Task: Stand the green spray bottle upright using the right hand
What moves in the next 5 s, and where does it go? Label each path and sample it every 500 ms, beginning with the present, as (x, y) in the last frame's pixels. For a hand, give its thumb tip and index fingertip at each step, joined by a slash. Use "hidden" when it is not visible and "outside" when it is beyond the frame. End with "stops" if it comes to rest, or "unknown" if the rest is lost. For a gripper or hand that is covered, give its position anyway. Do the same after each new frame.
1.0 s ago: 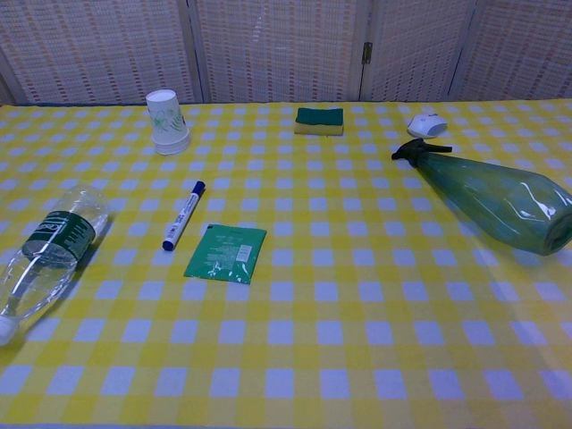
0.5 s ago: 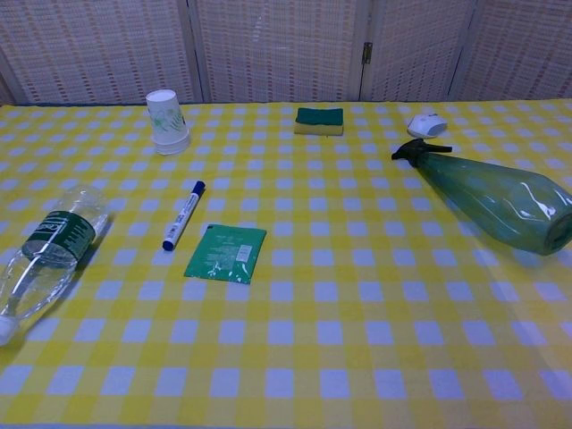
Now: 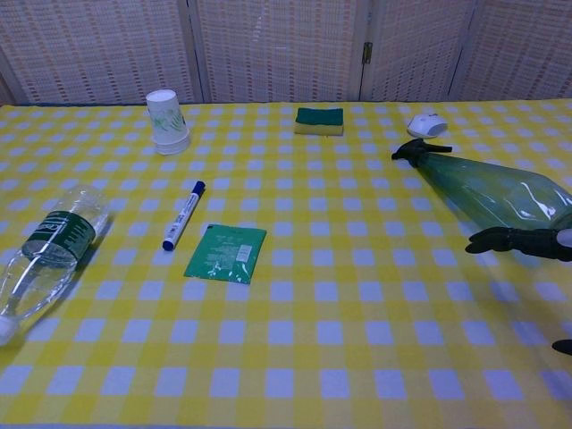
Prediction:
green spray bottle: (499, 198) (518, 184) (530, 168) (532, 164) (532, 164) (532, 164) (525, 160) (508, 147) (466, 108) (443, 110) (436, 133)
right robot hand: (552, 346)/(466, 250) (559, 299)/(500, 221) (570, 272)/(532, 201) outside (544, 153)/(510, 96) (503, 178)/(476, 131) (486, 177)/(465, 135) (465, 153)/(454, 118) (443, 91)/(445, 55) (440, 85)/(449, 50) (434, 122)/(443, 81)

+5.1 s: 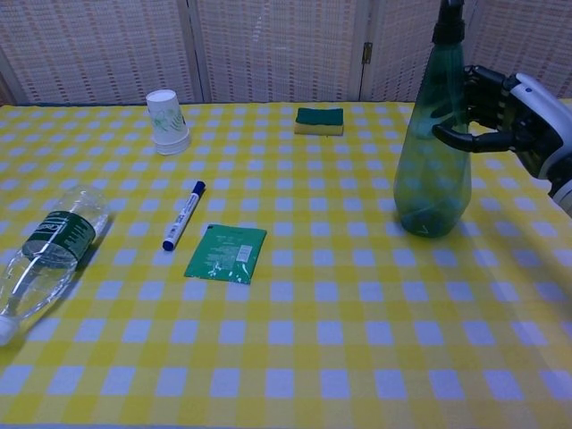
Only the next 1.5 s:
green spray bottle: (435, 137) (449, 139) (453, 140) (453, 140)
right robot hand: (433, 130)/(441, 87) (447, 143)/(461, 79) (490, 156)/(497, 65) outside

